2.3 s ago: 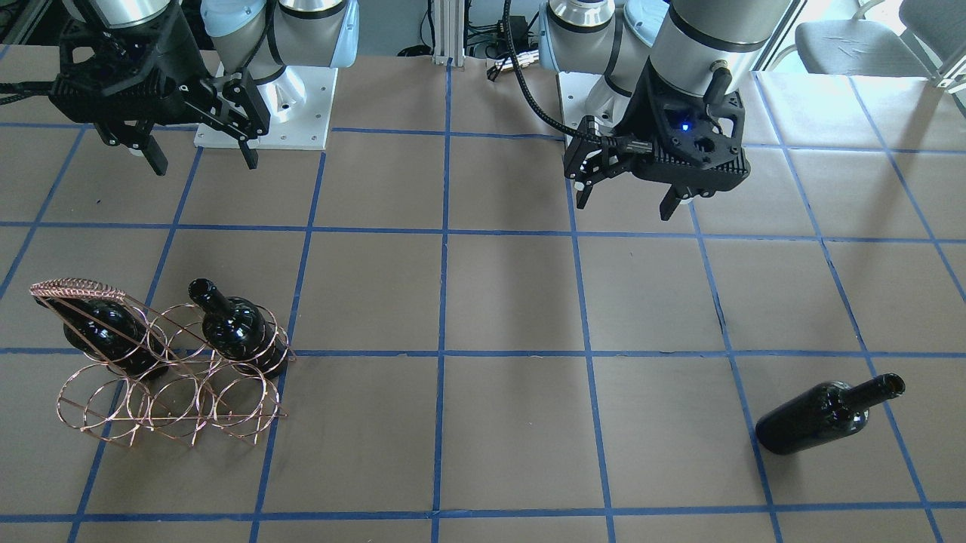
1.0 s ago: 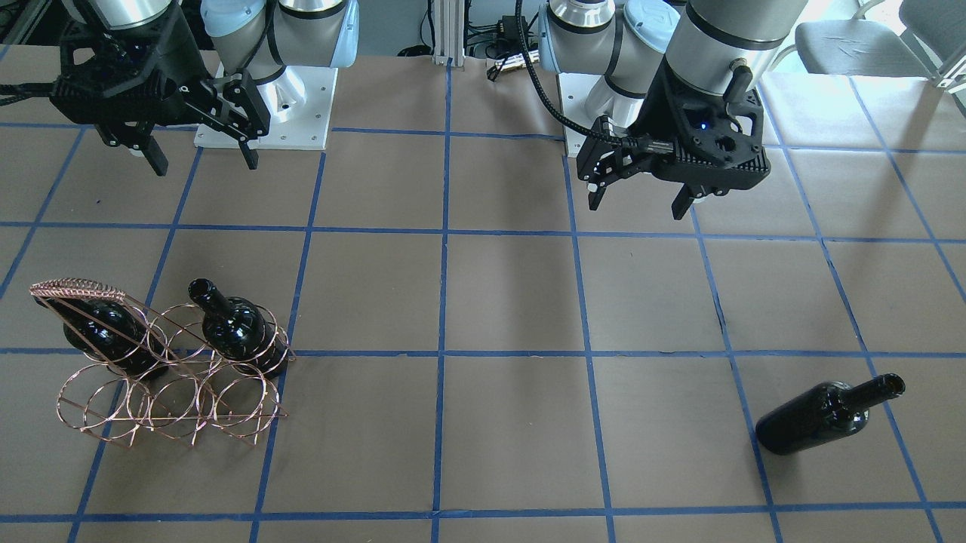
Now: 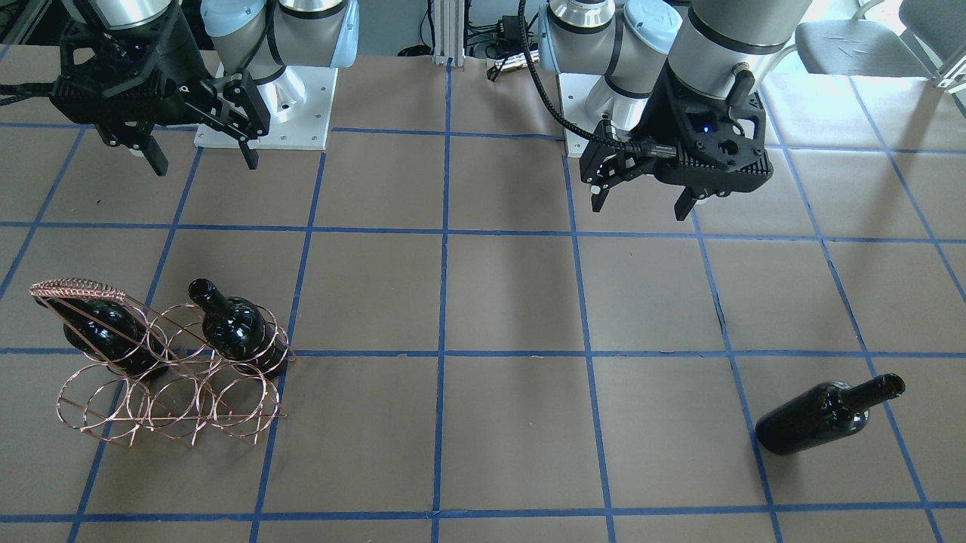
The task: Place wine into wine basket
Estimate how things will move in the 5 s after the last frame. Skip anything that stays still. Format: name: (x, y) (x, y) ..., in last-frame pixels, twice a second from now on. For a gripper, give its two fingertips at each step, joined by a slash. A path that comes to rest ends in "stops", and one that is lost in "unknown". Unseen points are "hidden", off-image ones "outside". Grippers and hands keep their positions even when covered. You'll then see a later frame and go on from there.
dark wine bottle: (820, 416) (820, 416) (820, 416) (820, 416) (820, 416) (820, 416) (820, 416) (822, 415) (828, 412) (751, 378) (657, 338)
robot's left gripper: (674, 216)/(598, 209) (703, 235)/(629, 230) (801, 264)/(728, 258) (901, 311)/(829, 307) (938, 361)/(865, 358) (929, 391)/(858, 388) (911, 401)/(850, 397) (892, 401)/(852, 398) (885, 397)/(861, 395) (866, 382)/(839, 379) (737, 327)/(711, 324)

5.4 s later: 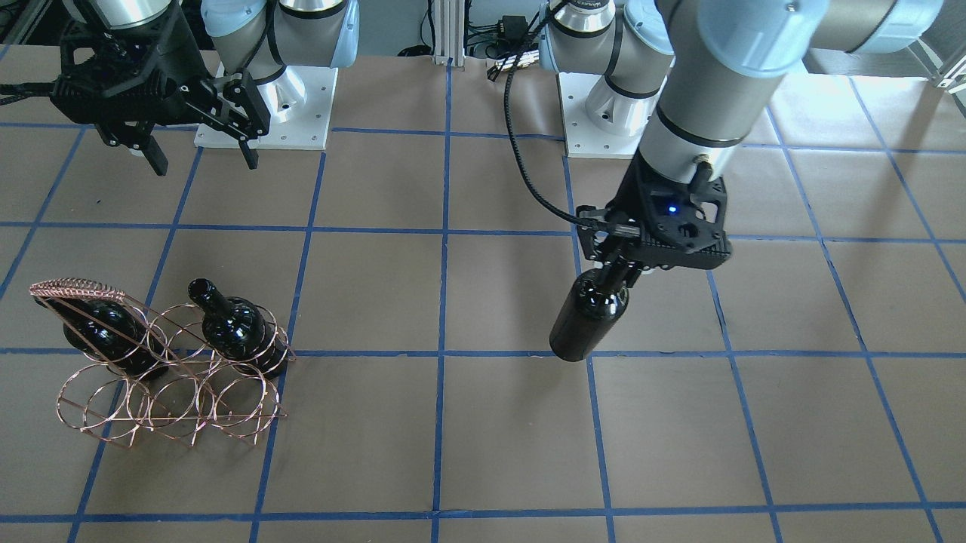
dark wine bottle: (592, 309) (530, 281) (485, 259) (478, 255) (471, 250) stops
robot's left gripper: (627, 283)/(602, 280) (532, 249)/(509, 246) (499, 241)/(477, 238) (491, 240)/(470, 236) (502, 239)/(461, 232) (534, 240)/(467, 231) (646, 273)/(574, 272) (768, 295)/(695, 297) (798, 300)/(725, 304) (814, 299)/(741, 306) (807, 300)/(735, 306)
robot's right gripper: (255, 172)/(171, 178) (255, 172)/(172, 178) (255, 172)/(172, 178) (255, 172)/(172, 178) (255, 172)/(172, 178) (255, 170)/(172, 177) (300, 157)/(219, 163) (400, 148)/(327, 143) (491, 180)/(425, 168) (510, 217)/(449, 201) (505, 220)/(446, 204)

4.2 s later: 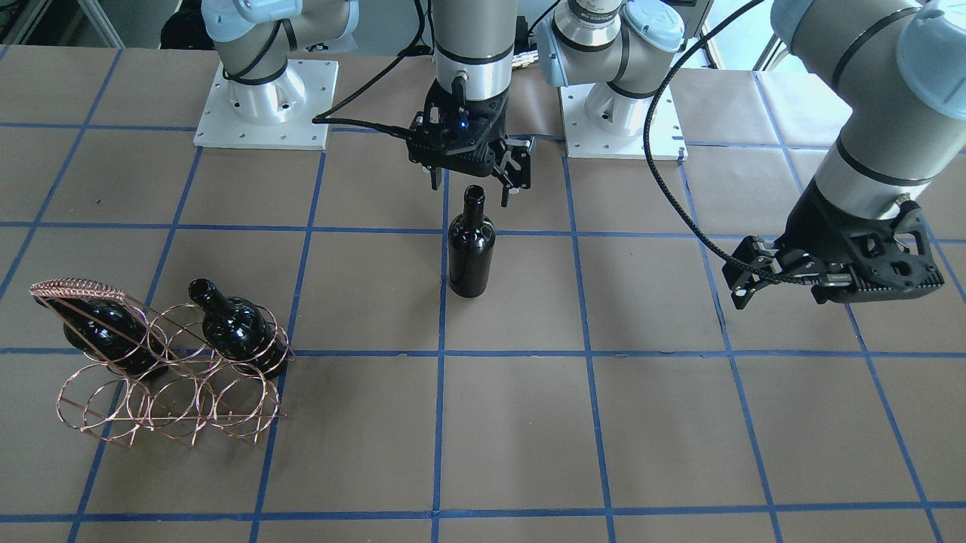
dark wine bottle: (469, 249) (469, 249) (469, 249) (469, 249) (471, 248) (473, 246) (475, 244) (443, 236) (381, 223) (309, 218) (211, 235)
robot's left gripper: (812, 299)/(738, 304) (811, 300)/(739, 306) (800, 302)/(729, 307) (793, 304)/(723, 308) stops
robot's right gripper: (504, 203)/(441, 188) (511, 221)/(450, 204) (503, 219)/(444, 205) (501, 218)/(443, 208) (497, 219)/(448, 211) (488, 220)/(458, 216) (488, 216)/(467, 214) (484, 211)/(462, 209) (391, 184)/(367, 181) (258, 174)/(231, 172) (143, 192)/(113, 191)

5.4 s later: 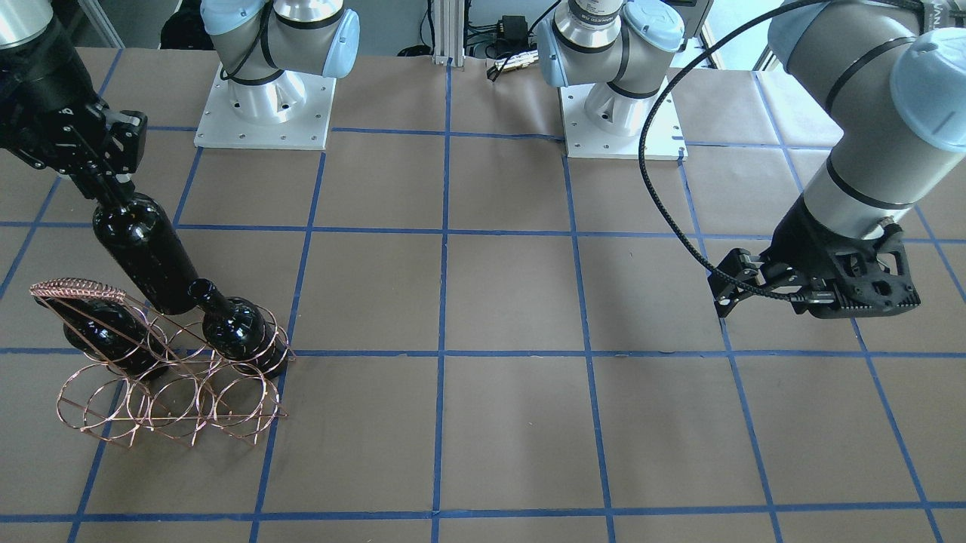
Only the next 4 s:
dark wine bottle: (142, 246) (141, 274) (142, 294) (149, 301) (160, 312) (171, 323) stops
robot's left gripper: (792, 308)/(723, 312) (794, 307)/(724, 311) (792, 308)/(723, 312) (791, 309)/(722, 313) (790, 309)/(721, 313) (789, 310)/(720, 314) (787, 307)/(718, 310) (762, 289)/(690, 292) (744, 273)/(673, 277)
robot's right gripper: (116, 226)/(85, 225) (114, 249)/(83, 248) (121, 257)/(91, 257) (128, 266)/(99, 267) (141, 278)/(113, 280) (155, 292)/(128, 294) (162, 297)/(136, 298) (166, 285)/(92, 286) (224, 212)/(143, 210)

